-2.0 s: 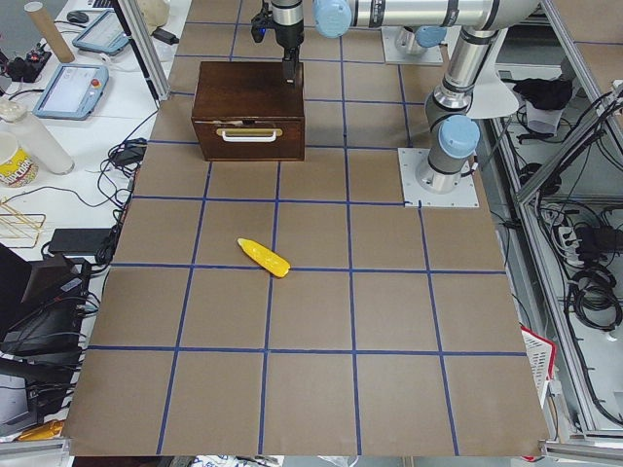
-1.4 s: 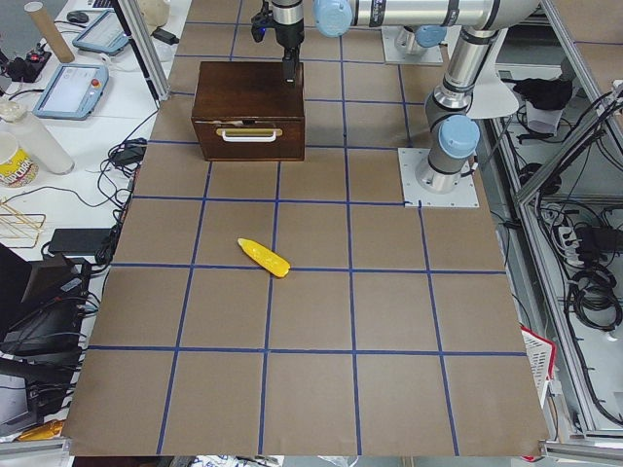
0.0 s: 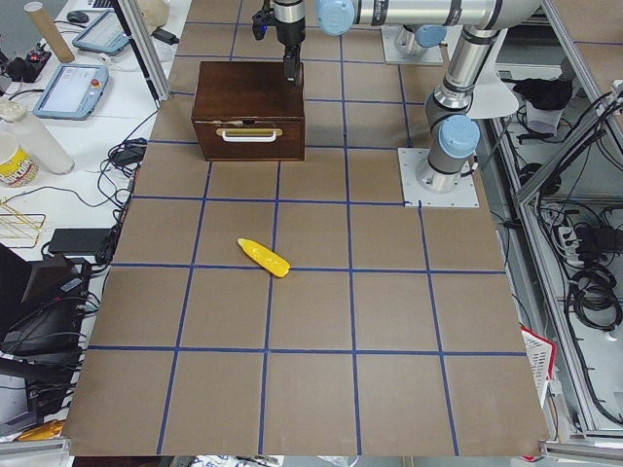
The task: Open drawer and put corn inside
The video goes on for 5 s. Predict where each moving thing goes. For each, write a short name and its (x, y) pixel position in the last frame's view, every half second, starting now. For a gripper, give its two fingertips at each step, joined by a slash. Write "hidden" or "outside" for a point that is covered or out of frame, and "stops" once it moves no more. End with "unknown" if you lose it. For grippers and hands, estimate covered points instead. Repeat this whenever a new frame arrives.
robot's left gripper: (292, 87)/(296, 68) (289, 88)/(294, 70) (284, 93)/(288, 76) (278, 114)/(279, 94) (264, 136)/(264, 113) (249, 154)/(250, 129) (243, 160)/(245, 134) (242, 160)/(245, 134) (246, 161)/(249, 135) stops

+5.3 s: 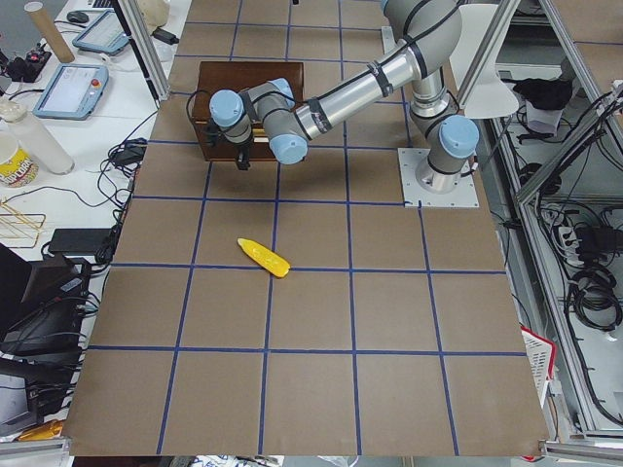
wooden drawer with white handle: (249, 113) (249, 113) (249, 113) (249, 114) (249, 115) (249, 117) (249, 120) (249, 122) (249, 124) (248, 127) (249, 131)
robot's left gripper: (248, 165)/(250, 140) (248, 163)/(250, 138) (248, 165)/(251, 139) (247, 166)/(250, 141) (245, 167)/(249, 142) (245, 169)/(249, 144) (245, 173)/(249, 147) (245, 175)/(249, 149) (245, 178)/(249, 152) (243, 180)/(248, 154) (243, 184)/(248, 158)

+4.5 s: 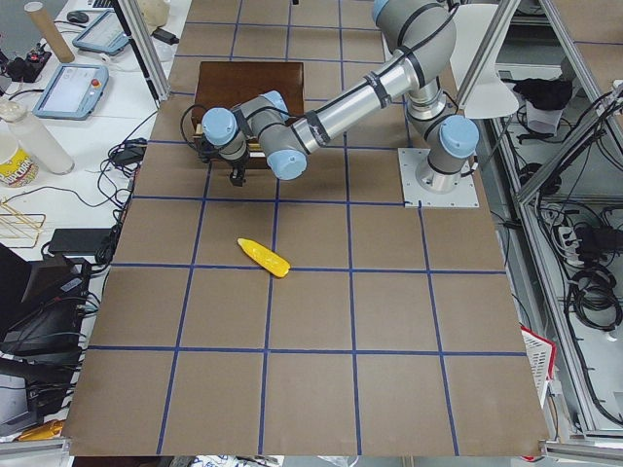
wooden drawer with white handle: (248, 126) (249, 131) (249, 135) (249, 139) (249, 142) (250, 146) stops
robot's left gripper: (243, 180)/(248, 154) (243, 184)/(248, 157) (244, 191)/(250, 165) (244, 195)/(250, 169) (243, 200)/(251, 174) (244, 205)/(251, 178) (242, 208)/(251, 181) (243, 233)/(257, 207) (252, 255)/(271, 233) (260, 268)/(281, 248) (262, 272)/(282, 253)

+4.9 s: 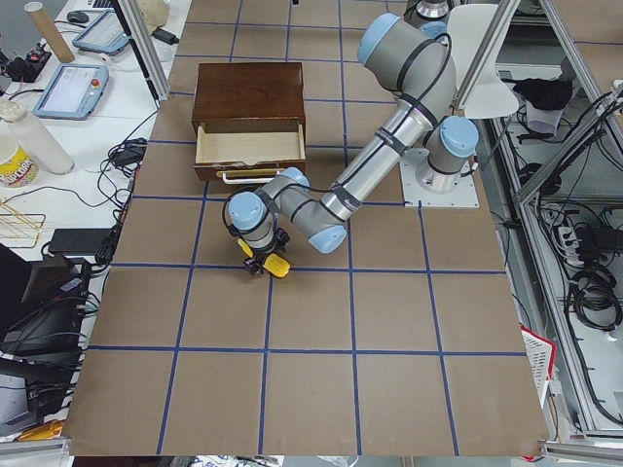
yellow corn cob: (265, 258) (264, 259) (259, 250) (247, 220) (235, 190) (225, 159) (225, 132) (234, 132) (236, 137) (238, 143) (240, 146)
robot's left gripper: (262, 271)/(282, 251) (264, 275)/(281, 258) (264, 272)/(273, 263) (246, 253)/(256, 243) (242, 215)/(248, 208) (239, 169)/(243, 161) (240, 141)/(241, 133) (250, 141)/(250, 133) (256, 146)/(256, 139) (254, 152)/(254, 145) (252, 155)/(252, 134)

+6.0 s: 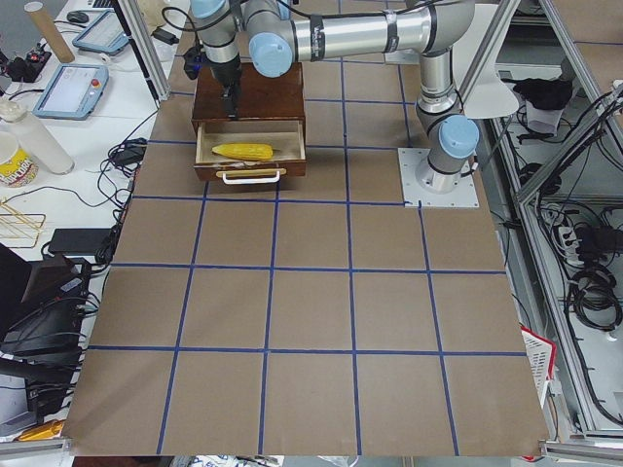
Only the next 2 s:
robot's left gripper: (236, 119)/(239, 96) (248, 85)/(251, 64) (267, 84)/(268, 66) (279, 84)/(280, 65) (282, 83)/(283, 65)

